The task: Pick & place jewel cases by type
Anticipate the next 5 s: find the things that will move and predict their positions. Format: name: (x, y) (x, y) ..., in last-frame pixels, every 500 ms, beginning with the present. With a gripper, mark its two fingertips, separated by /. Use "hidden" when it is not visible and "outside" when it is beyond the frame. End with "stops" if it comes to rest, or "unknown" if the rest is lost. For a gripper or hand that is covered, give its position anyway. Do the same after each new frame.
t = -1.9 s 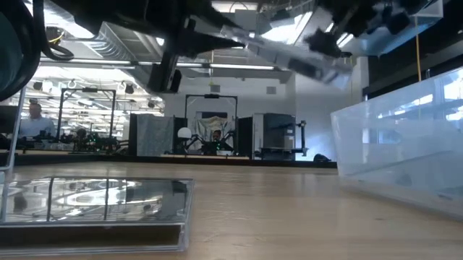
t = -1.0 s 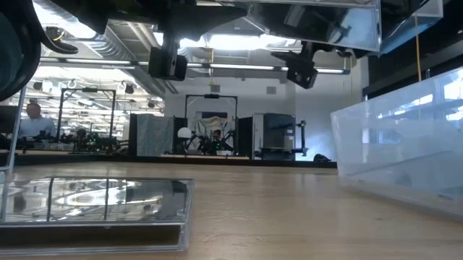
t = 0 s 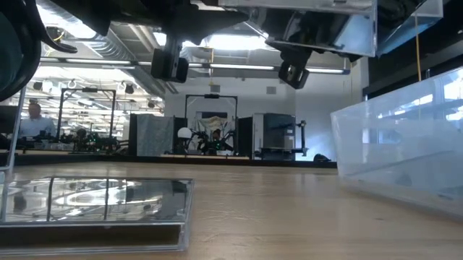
clear jewel case with black tray: (307, 25) (308, 22) (305, 26) (304, 28) (313, 23) (336, 12) (378, 22) (421, 58) (426, 120) (421, 163) (420, 176)
robot's left gripper: (249, 5)/(247, 13) (250, 6)/(248, 14) (250, 6)/(248, 15) (250, 6)/(247, 19) (250, 7)/(245, 26) (255, 29)/(248, 49) (250, 67)/(246, 79) (249, 74)/(245, 83) stops
robot's right gripper: (274, 18)/(267, 44) (273, 20)/(267, 43) (273, 26)/(270, 36) (274, 25)/(272, 32) (277, 27)/(275, 33) (286, 15)/(284, 21) (319, 48)/(320, 53) (390, 55)/(394, 59) (395, 85)/(400, 90) (408, 92)/(420, 102) (351, 39)/(355, 54)

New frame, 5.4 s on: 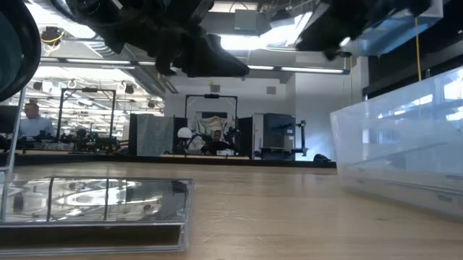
clear jewel case with black tray: (91, 209) (91, 209) (91, 209) (91, 209) (100, 211) (205, 183) (219, 173) (216, 170) stops
robot's left gripper: (249, 71)/(246, 73) (227, 90)/(220, 90) (191, 106)/(178, 106) (186, 147)/(169, 152) (192, 177)/(174, 184) (218, 163)/(213, 173) (215, 158)/(215, 165) (209, 153)/(211, 159) (217, 143)/(218, 153) (201, 147)/(200, 159) (177, 149)/(177, 155)
robot's right gripper: (303, 40)/(299, 50) (251, 93)/(248, 97) (252, 109)/(250, 111) (252, 108)/(250, 111) (252, 109)/(250, 111) (253, 109)/(250, 111) (253, 110)/(251, 113) (254, 111)/(251, 113) (254, 112)/(252, 114) (259, 118)/(256, 121) (263, 129)/(261, 129)

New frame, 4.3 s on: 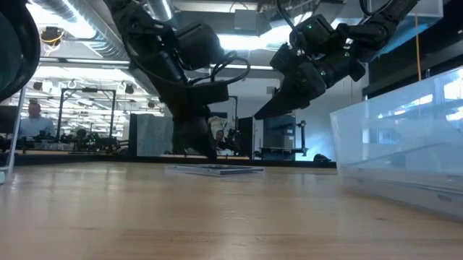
clear jewel case with black tray: (216, 170) (216, 170) (216, 170) (216, 170) (216, 167) (217, 156) (222, 142) (225, 135) (225, 136) (224, 136) (228, 134)
robot's left gripper: (215, 145)/(216, 157) (183, 139)/(183, 146) (164, 161)/(163, 168) (168, 170)/(168, 175) (174, 170)/(173, 173) (184, 141)/(183, 141) (200, 118)/(200, 114) (208, 114)/(210, 104) (210, 120)/(212, 111) stops
robot's right gripper: (258, 117)/(255, 119) (258, 122)/(257, 123) (263, 139)/(260, 139) (258, 175)/(255, 173) (254, 180)/(250, 178) (257, 182)/(253, 180) (254, 180)/(250, 178) (248, 177)/(245, 174) (247, 177)/(244, 174) (253, 183)/(248, 177) (277, 166)/(270, 160)

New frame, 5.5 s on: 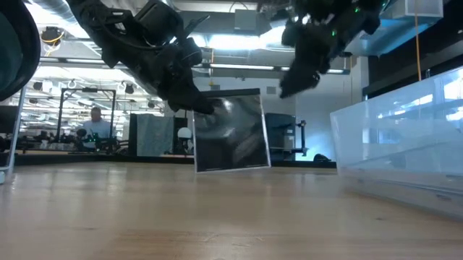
clear jewel case with black tray: (231, 131) (237, 122) (240, 118) (245, 113) (245, 113) (245, 112) (274, 109) (320, 65) (389, 17) (428, 58) (424, 104)
robot's left gripper: (212, 112)/(212, 111) (217, 103)/(217, 102) (219, 100)/(219, 99) (223, 95)/(222, 94) (223, 95)/(223, 94) (224, 95)/(224, 92) (215, 80)/(213, 74) (197, 70)/(196, 65) (190, 76)/(188, 71) (189, 77)/(188, 70) (188, 81)/(187, 74)
robot's right gripper: (282, 93)/(282, 102) (270, 75)/(263, 88) (263, 76)/(260, 85) (262, 77)/(260, 83) (261, 77)/(260, 79) (260, 77)/(260, 79) (269, 90)/(268, 91) (315, 24)/(316, 28) outside (453, 12)/(460, 17) (439, 47)/(448, 55)

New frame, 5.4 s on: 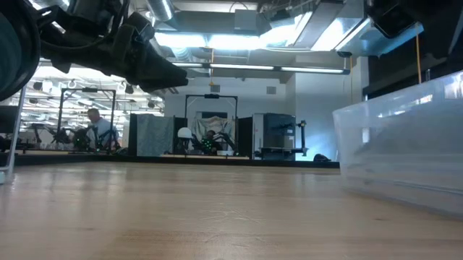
clear jewel case with black tray: (420, 141) (420, 160) stops
robot's left gripper: (188, 82)/(187, 75) (188, 84)/(188, 78) (183, 76)/(183, 68) (159, 77)/(161, 71) (143, 83)/(144, 75) (132, 83)/(134, 75) (131, 86)/(133, 78) stops
robot's right gripper: (448, 61)/outside (424, 81)/(440, 80) (294, 89)/(294, 98) (330, 76)/(324, 87) (356, 69)/(349, 80) (367, 65)/(359, 76) (360, 68)/(352, 78) (357, 76)/(352, 83) stops

